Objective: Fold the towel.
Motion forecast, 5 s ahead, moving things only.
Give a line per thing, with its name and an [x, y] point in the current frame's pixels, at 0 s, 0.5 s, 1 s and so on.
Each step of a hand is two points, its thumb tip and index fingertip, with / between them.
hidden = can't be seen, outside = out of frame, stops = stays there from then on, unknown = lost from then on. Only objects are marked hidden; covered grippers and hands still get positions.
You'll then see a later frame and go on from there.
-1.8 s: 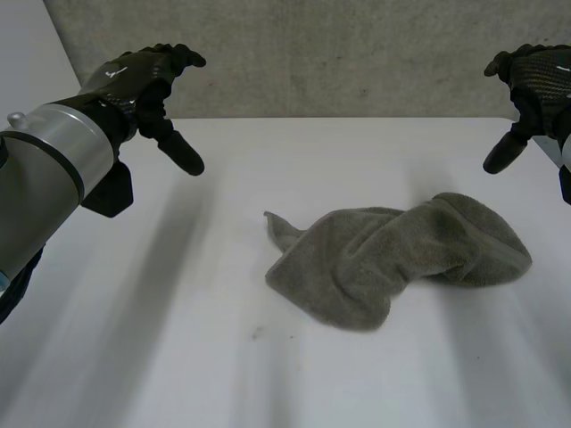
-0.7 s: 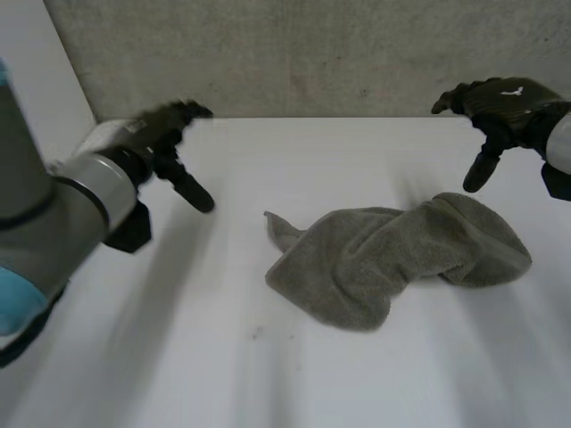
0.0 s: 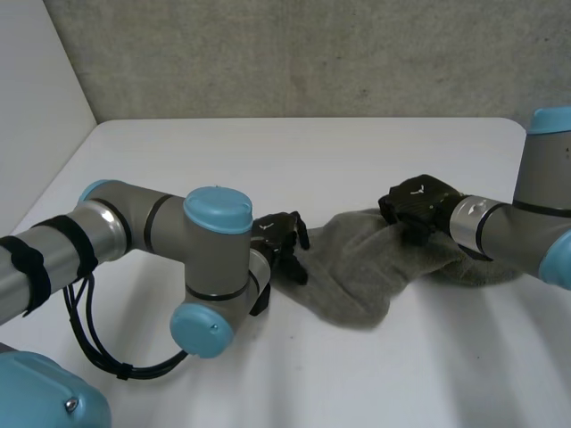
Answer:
gray towel: [393, 257] [358, 285] [340, 311] [346, 325] [356, 294] [362, 238] [368, 183] [326, 183] [296, 215] [295, 227] [298, 228]
left hand: [303, 280]/[307, 247] [266, 270]/[276, 245] [229, 301]/[254, 238] [218, 358]/[258, 263] [215, 322]/[254, 239] [208, 222]/[235, 165] [201, 122]/[217, 92] [190, 175]/[201, 155] [188, 266]/[203, 224] [180, 296]/[211, 245] [159, 276]/[193, 234]
right hand: [407, 242]/[390, 223] [381, 325]/[357, 300] [376, 300]/[344, 258] [373, 276]/[343, 238] [393, 239]/[369, 212] [433, 161]/[414, 135] [473, 82]/[459, 58] [440, 162]/[425, 136] [408, 264]/[390, 237] [408, 284]/[389, 258] [426, 263]/[406, 236]

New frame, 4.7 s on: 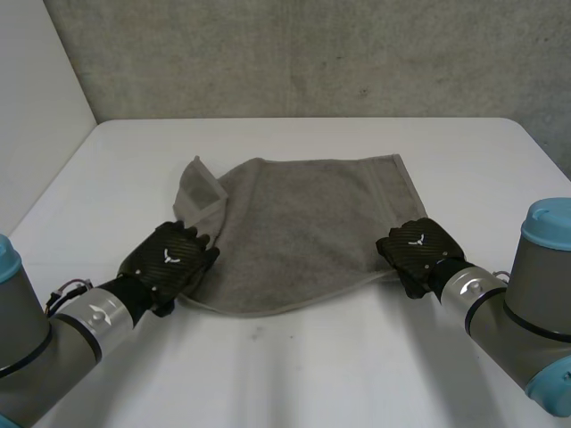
gray towel: [294, 227] [301, 228] [307, 229] [303, 203] [285, 138] [284, 161] [287, 206] [287, 204] [288, 208] [305, 217] [325, 229]
left hand: [174, 303]/[212, 257] [150, 258]/[180, 218] [125, 212]/[147, 179] [110, 175]/[125, 151] [110, 152]/[119, 137] [119, 188]/[127, 172] [130, 238]/[139, 219] [130, 243]/[139, 224] [134, 249]/[143, 230] [102, 235]/[114, 217] [68, 215]/[83, 193]
right hand: [408, 285]/[388, 259] [438, 247]/[419, 222] [468, 209]/[449, 185] [472, 179]/[454, 155] [437, 160]/[421, 136] [436, 206]/[422, 185] [443, 268]/[432, 251] [464, 242]/[455, 225] [470, 237]/[462, 221] [510, 217]/[499, 199] [559, 191]/[541, 167]

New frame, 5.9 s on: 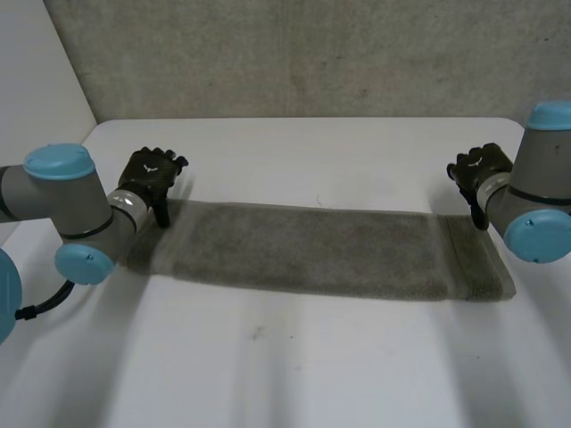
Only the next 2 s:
gray towel: [318, 250] [331, 250] [344, 251] [329, 255] [314, 259]
left hand: [165, 225]/[186, 163] [158, 242]/[175, 168] [152, 259]/[164, 172] stops
right hand: [482, 226]/[451, 173] [516, 249]/[492, 209] [550, 272]/[534, 244] [429, 263]/[401, 218] [309, 255]/[268, 192]

